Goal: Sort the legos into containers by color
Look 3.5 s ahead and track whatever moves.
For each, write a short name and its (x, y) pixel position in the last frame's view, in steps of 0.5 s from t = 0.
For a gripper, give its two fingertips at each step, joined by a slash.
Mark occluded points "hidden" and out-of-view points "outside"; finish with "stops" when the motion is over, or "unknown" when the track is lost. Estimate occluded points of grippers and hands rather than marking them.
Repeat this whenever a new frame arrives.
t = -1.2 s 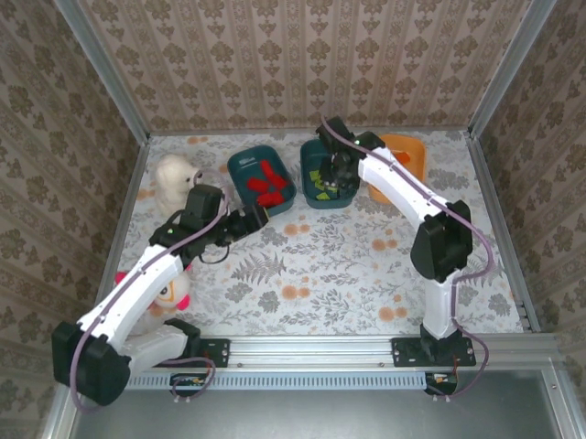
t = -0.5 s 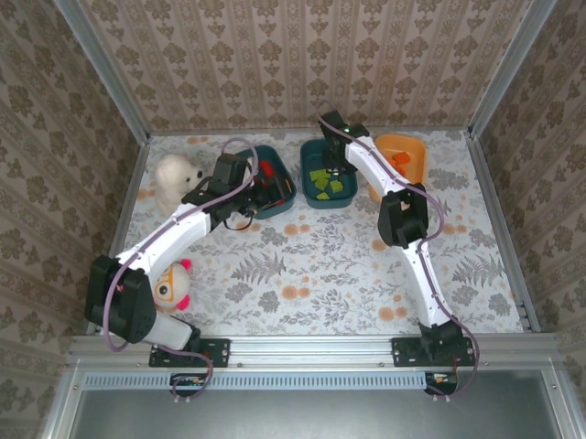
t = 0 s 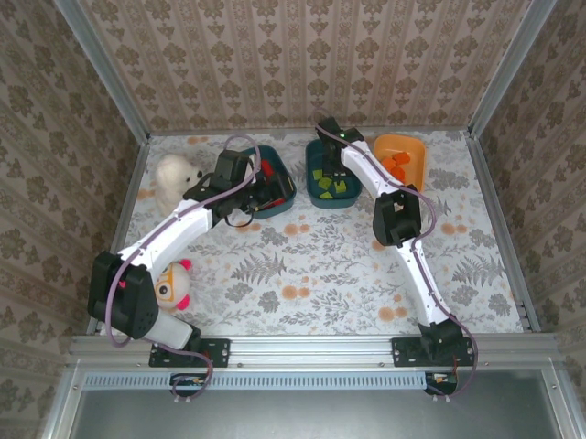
robot's left gripper: (267, 199)/(288, 189) (257, 197)/(279, 186) (210, 221)/(238, 207) (138, 262)/(175, 248) (146, 255)/(180, 247) (153, 225)/(185, 217) (164, 211)/(196, 206) (174, 216)/(205, 214)
robot's right gripper: (333, 173)/(349, 173) (331, 150)/(354, 151) (364, 179)/(402, 183) (421, 238)/(460, 243) (414, 234)/(450, 238) (400, 203)/(432, 207) stops

